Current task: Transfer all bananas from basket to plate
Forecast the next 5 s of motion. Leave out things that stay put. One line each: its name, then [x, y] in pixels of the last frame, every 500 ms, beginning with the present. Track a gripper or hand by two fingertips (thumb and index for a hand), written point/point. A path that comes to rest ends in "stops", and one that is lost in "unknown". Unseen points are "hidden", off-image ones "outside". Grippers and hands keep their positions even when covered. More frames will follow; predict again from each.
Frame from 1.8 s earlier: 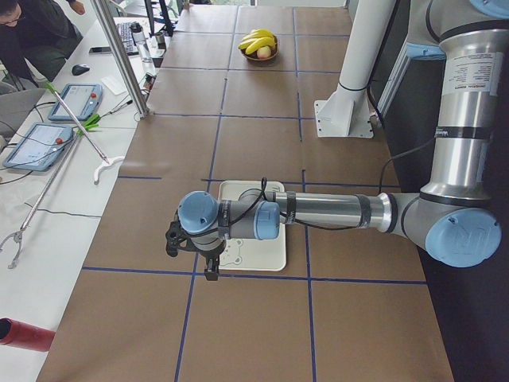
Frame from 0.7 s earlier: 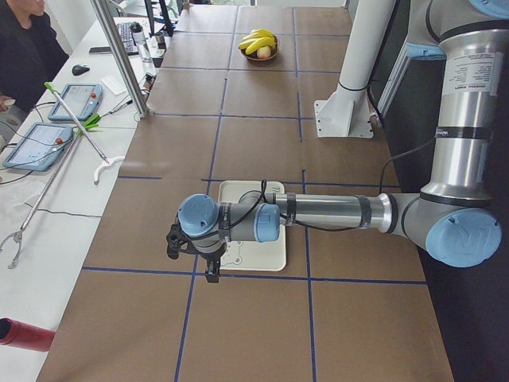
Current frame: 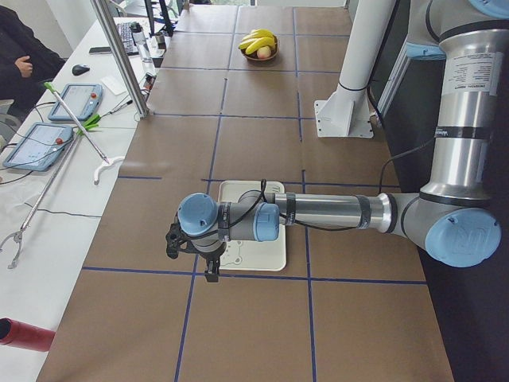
hand on the left: [29, 56]/[33, 65] [53, 54]/[58, 60] [77, 51]/[83, 56] [101, 48]/[107, 51] [102, 48]/[109, 51] [100, 49]/[106, 52] [98, 50]/[104, 53] [98, 50]/[103, 53] [96, 50]/[101, 53] [92, 50]/[97, 53] [96, 49]/[101, 52]
robot's right gripper: outside outside [245, 11]/[242, 6] [254, 27]/[251, 21] [260, 40]/[256, 33] [262, 45]/[258, 38] [264, 44]/[260, 37] [267, 42]/[262, 35] stops

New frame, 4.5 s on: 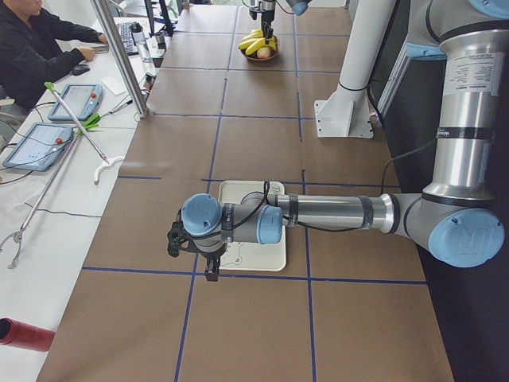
yellow banana: [259, 44] [256, 43] [252, 43] [250, 48] [249, 62] [253, 69] [260, 74] [259, 75] [256, 76] [252, 77] [248, 81]
hand on the left: [91, 50]/[96, 53] [96, 49]/[102, 52] [101, 48]/[107, 51] stops
robot's left gripper: [217, 273]/[220, 244] [217, 272]/[220, 243] [210, 261]/[213, 233] [201, 213]/[203, 189] [202, 163]/[201, 140] [216, 109]/[210, 88] [230, 89]/[223, 69] [243, 82]/[236, 63] [248, 81]/[242, 65] [246, 78]/[243, 70] [233, 87]/[230, 80]
robot's right gripper: [267, 43]/[264, 39] [265, 41]/[263, 38] [262, 34]/[260, 32] [249, 46]/[250, 45] [251, 60]/[252, 60] [262, 69]/[262, 70] [265, 72]/[265, 73] [265, 72]/[265, 74] [265, 71]/[265, 73] [265, 70]/[265, 72] [266, 60]/[266, 65]

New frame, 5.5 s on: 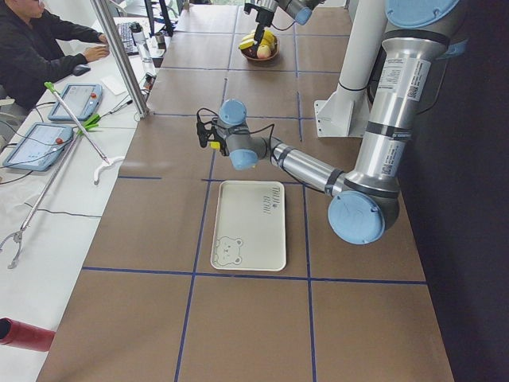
yellow banana: [235, 149] [240, 184] [245, 219] [247, 239] stops
robot's left gripper: [222, 150]/[221, 142] [234, 213]/[234, 204] [234, 238]/[235, 230] [234, 239]/[234, 230] [234, 236]/[235, 214] [225, 206]/[224, 185] [225, 190]/[224, 169] [225, 184]/[224, 162] [225, 178]/[222, 157] stops
robot's right gripper: [253, 50]/[254, 51] [246, 47]/[246, 42] [244, 46]/[244, 41] [244, 46]/[244, 40] [244, 44]/[244, 38] [250, 37]/[249, 30] [257, 28]/[255, 21] [264, 22]/[262, 17] [265, 26]/[264, 22] [267, 31]/[265, 27] [267, 33]/[265, 30]

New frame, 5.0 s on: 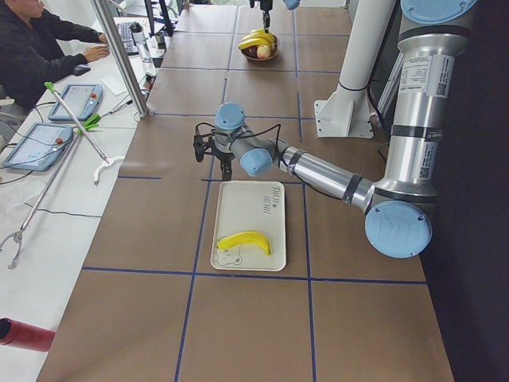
yellow banana: [258, 36] [256, 30] [252, 23] [245, 16] [236, 24] [235, 43] [246, 64] [252, 75] [252, 75] [253, 75] [252, 85]
robot's left gripper: [225, 178]/[223, 157] [225, 178]/[223, 157] [225, 178]/[222, 156] [223, 174]/[221, 153] [223, 145]/[219, 124] [232, 107]/[225, 87] [240, 91]/[233, 71] [243, 81]/[236, 62] [247, 81]/[241, 63] [247, 77]/[244, 70] [245, 77]/[243, 70]
robot's right gripper: [267, 33]/[265, 29] [265, 30]/[264, 29] [263, 17]/[262, 15] [257, 8]/[256, 8] [243, 20]/[244, 21] [247, 46]/[247, 46] [262, 67]/[261, 68] [266, 72]/[265, 72] [266, 72]/[265, 72] [265, 72]/[265, 72] [267, 66]/[266, 67]

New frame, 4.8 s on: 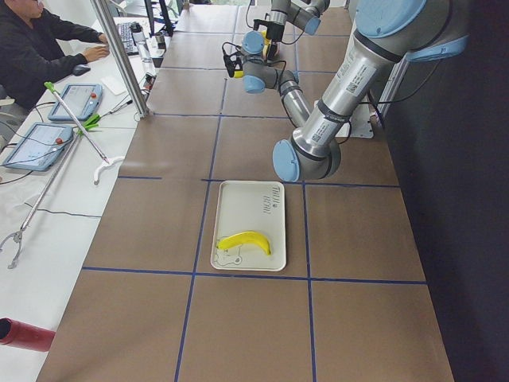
yellow banana: [254, 76] [248, 103] [242, 130] [245, 166] [251, 205] [250, 214] [250, 223] stops
robot's left gripper: [246, 77]/[244, 70] [238, 82]/[235, 75] [229, 126]/[227, 119] [240, 179]/[239, 172] [242, 209]/[241, 202] [236, 225]/[233, 209] [233, 217]/[230, 199] [230, 184]/[228, 165] [233, 160]/[229, 142] [235, 156]/[231, 139] [237, 155]/[233, 138]
robot's right gripper: [266, 69]/[265, 70] [269, 61]/[267, 62] [255, 41]/[255, 43] [247, 34]/[247, 33] [246, 36]/[246, 34] [245, 36]/[246, 35] [245, 33]/[246, 32] [252, 27]/[251, 23] [260, 29]/[258, 22] [264, 35]/[261, 28] [265, 37]/[262, 30]

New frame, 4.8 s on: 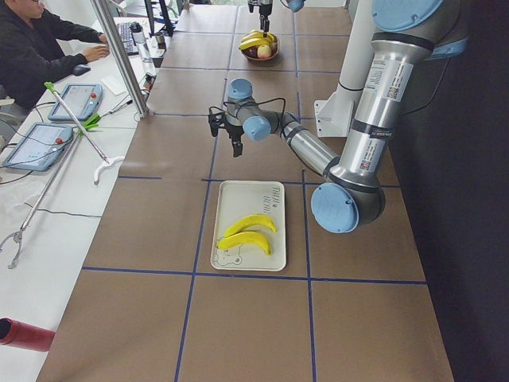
yellow banana: [258, 37] [258, 37] [258, 37] [257, 34] [255, 26] [253, 18] [248, 18] [239, 36] [248, 58] [254, 70] hidden
robot's left gripper: [236, 156]/[232, 139] [237, 155]/[233, 138] [237, 155]/[233, 138] [237, 154]/[233, 138] [237, 153]/[233, 136] [238, 151]/[234, 134] [237, 144]/[232, 126] [234, 119]/[228, 100] [234, 102]/[227, 82] [237, 89]/[228, 70] [245, 84]/[236, 66]
robot's right gripper: [264, 36]/[262, 29] [265, 37]/[262, 31] [265, 37]/[263, 31] [265, 37]/[263, 32] [264, 34]/[263, 31] [262, 18]/[262, 15] [254, 16]/[254, 15] [245, 36]/[246, 36] [255, 62]/[255, 62] [266, 75]/[266, 75] [268, 77]/[268, 77]

